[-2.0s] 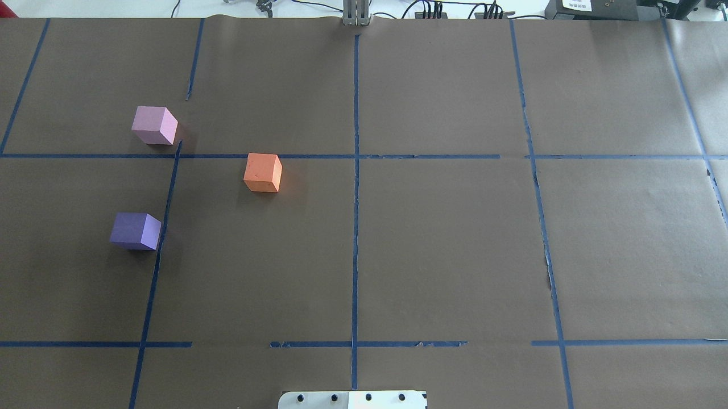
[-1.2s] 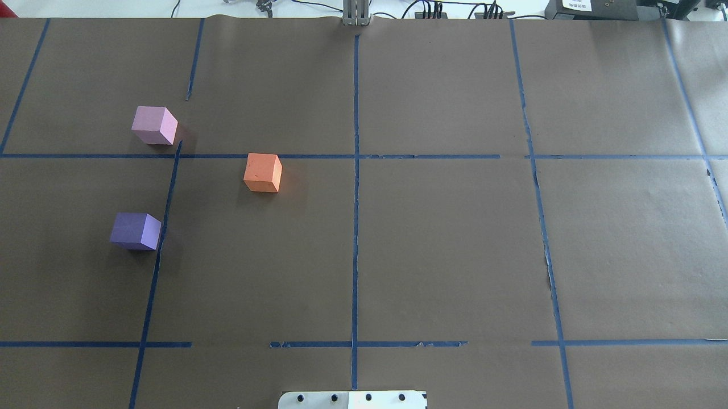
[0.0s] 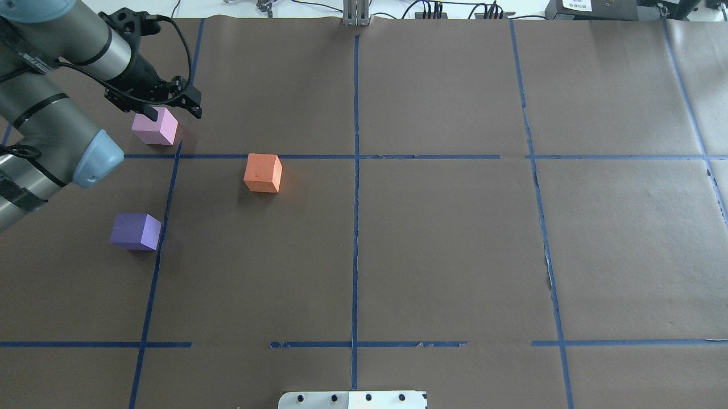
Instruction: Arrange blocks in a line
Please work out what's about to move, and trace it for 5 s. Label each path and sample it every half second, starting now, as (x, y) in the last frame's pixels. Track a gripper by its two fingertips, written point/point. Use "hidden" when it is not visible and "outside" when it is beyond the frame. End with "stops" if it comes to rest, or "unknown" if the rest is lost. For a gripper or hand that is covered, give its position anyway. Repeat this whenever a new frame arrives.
orange block: (263, 173) (263, 173) (263, 173) (263, 173) (263, 173) (262, 173) (253, 173) (215, 146) (152, 127) (111, 139) (120, 151)
robot's left gripper: (154, 116)/(195, 115) (200, 130)/(240, 128) (230, 148)/(270, 146) (240, 148)/(280, 148) (246, 163)/(285, 164) (245, 171)/(283, 173) (242, 176)/(266, 179) (209, 146)/(234, 150) (143, 125)/(169, 128) (96, 140)/(123, 142) (109, 154)/(134, 153)

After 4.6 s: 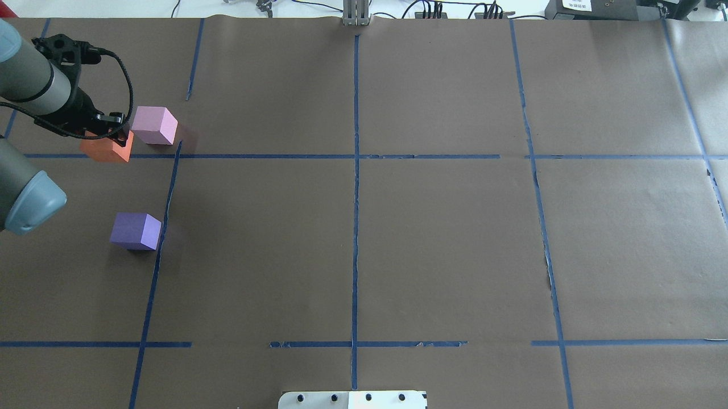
orange block: (107, 141) (121, 152) (136, 163) (149, 178) (149, 183) stops
robot's left gripper: (96, 143)/(123, 144) (111, 156)/(136, 154) (140, 176)/(163, 175) (142, 181)/(165, 182) (138, 184)/(161, 184) (136, 185)/(160, 185) (129, 184)/(164, 185) (125, 181)/(166, 182) (124, 177)/(166, 178) (113, 174)/(156, 174) (86, 144)/(132, 145)

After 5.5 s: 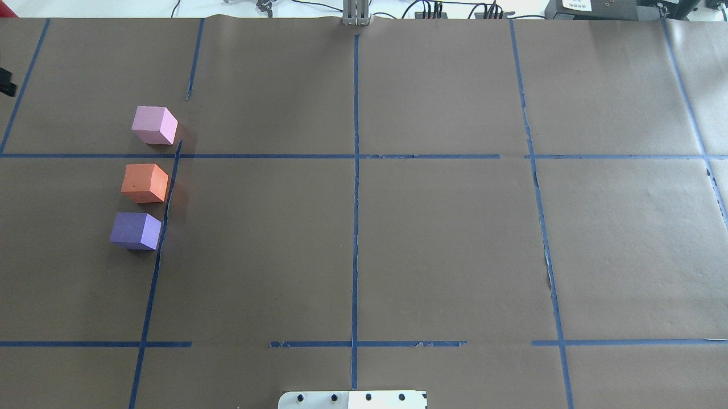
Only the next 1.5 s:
robot's left gripper: outside/(19, 93) outside outside outside

